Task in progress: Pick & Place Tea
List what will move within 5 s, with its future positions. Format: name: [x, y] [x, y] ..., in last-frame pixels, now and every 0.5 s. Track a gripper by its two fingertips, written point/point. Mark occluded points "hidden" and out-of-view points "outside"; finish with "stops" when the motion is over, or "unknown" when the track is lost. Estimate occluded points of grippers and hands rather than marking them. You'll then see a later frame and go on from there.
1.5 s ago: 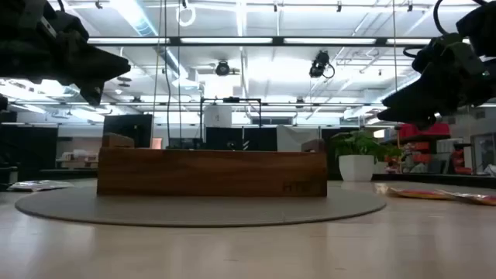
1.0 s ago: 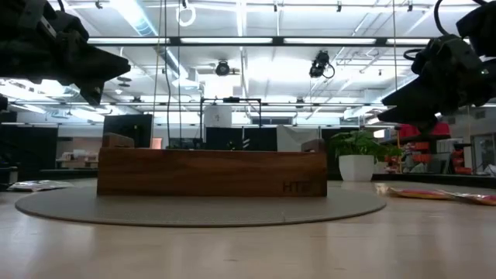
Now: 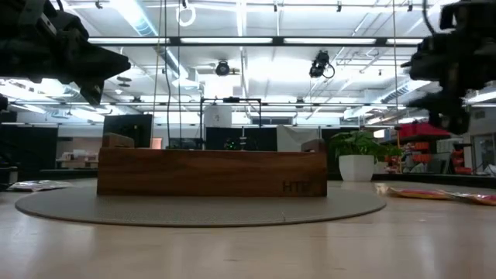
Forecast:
orange mango tea packet: [474, 198] [475, 198] [475, 198] [475, 197] [469, 190] [464, 183] [456, 182] [447, 191] [445, 193] [447, 195] [430, 186]
orange mango tea packet: [419, 194] [419, 194] [419, 194] [419, 194] [417, 194] [415, 194] [413, 194] [410, 193] stops
robot's left gripper: [130, 67]/[128, 62] [130, 52]/[128, 47] [131, 53]/[129, 48] stops
robot's right gripper: [412, 84]/[411, 115] [487, 121]/[467, 147] outside/[469, 186] [487, 199]/[454, 201] [471, 209]/[464, 208] [452, 174]/[452, 174] [409, 129]/[409, 129] [434, 145]/[427, 149] [430, 174]/[408, 175] [425, 197]/[403, 195] [418, 198]/[414, 197]

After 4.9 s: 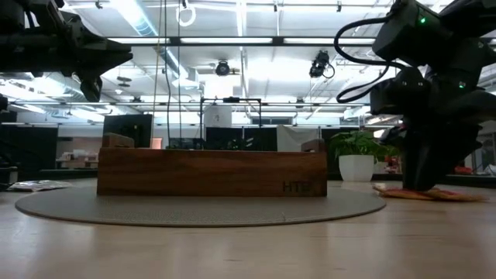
orange mango tea packet: [442, 195] [385, 150] [327, 106] [280, 111] [274, 128] [274, 136] [273, 141] [273, 147] [274, 161] stops
robot's right gripper: [420, 198]/[411, 197] [387, 164]/[387, 164] [313, 86]/[313, 86] [264, 105]/[264, 105] [265, 124]/[265, 124] [265, 129]/[265, 129] [265, 131]/[265, 130] [263, 131]/[264, 129] [268, 125]/[270, 123] [288, 99]/[286, 109] [403, 104]/[397, 119]

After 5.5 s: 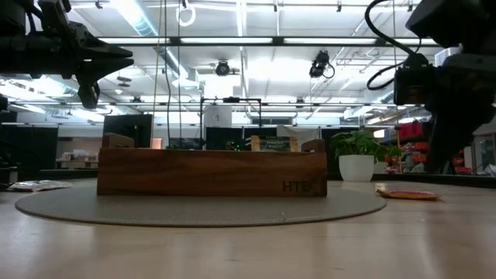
orange mango tea packet: [408, 195] [415, 194] [422, 194] [429, 194] [377, 145] [304, 64] [276, 84] [277, 126] [275, 129] [281, 138] [280, 138]
robot's right gripper: [426, 165]/[423, 173] [425, 190]/[421, 193] [424, 207]/[419, 204] [420, 187]/[420, 187] [386, 126]/[386, 126] [319, 50]/[319, 50] [294, 73]/[294, 73] [295, 111]/[295, 111] [291, 114]/[291, 114] [298, 124]/[298, 124] [300, 134]/[299, 134]

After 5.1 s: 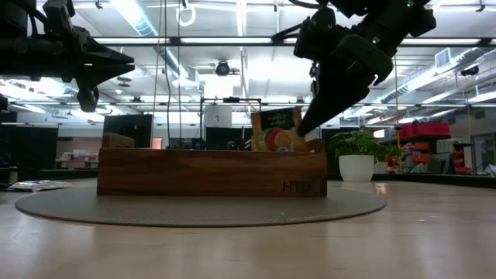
orange mango tea packet: [280, 138] [278, 146] [278, 146] [278, 145] [281, 145] [278, 152] [281, 160] hidden hidden hidden hidden
robot's right gripper: [299, 134]/[299, 134] [290, 123]/[290, 124] [283, 119]/[283, 122] [274, 110]/[274, 110] [289, 122]/[289, 122] [294, 127]/[294, 127] [294, 127]/[294, 128] [290, 115]/[292, 118] [301, 123]/[305, 130] [310, 156]/[323, 169] [301, 169]/[316, 184]

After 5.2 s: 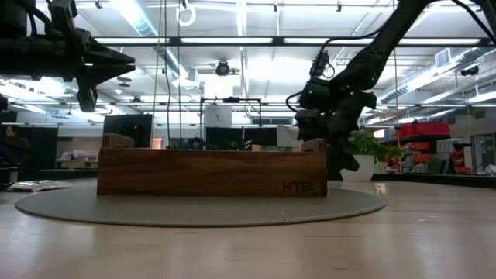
orange mango tea packet: hidden hidden hidden [293, 112] [284, 82] [282, 111] [283, 138] [281, 151] [280, 164] [279, 169] [279, 169]
robot's right gripper: [301, 170]/[315, 184] [308, 178]/[310, 180] [306, 147]/[306, 147] [310, 92]/[310, 92] [303, 62]/[303, 62] [301, 94]/[301, 94] [299, 116]/[299, 116] [298, 129]/[298, 129] [292, 118]/[292, 122] [282, 102]/[289, 113] [290, 122]/[299, 133]

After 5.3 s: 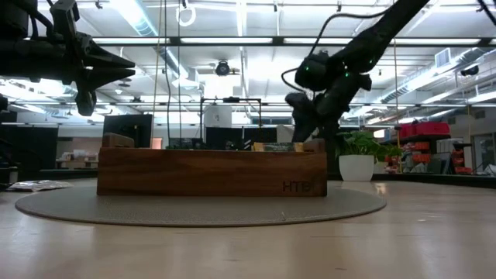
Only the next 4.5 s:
orange mango tea packet: hidden hidden hidden hidden hidden hidden hidden [289, 127] [288, 96] [283, 108]
robot's right gripper: [290, 153]/[302, 163] [286, 159]/[303, 170] [282, 169]/[299, 179] [285, 176]/[299, 183] [291, 181]/[299, 186] [298, 181]/[298, 181] [295, 138]/[295, 138] [296, 107]/[296, 107] [293, 67]/[293, 67] [280, 75]/[280, 75]

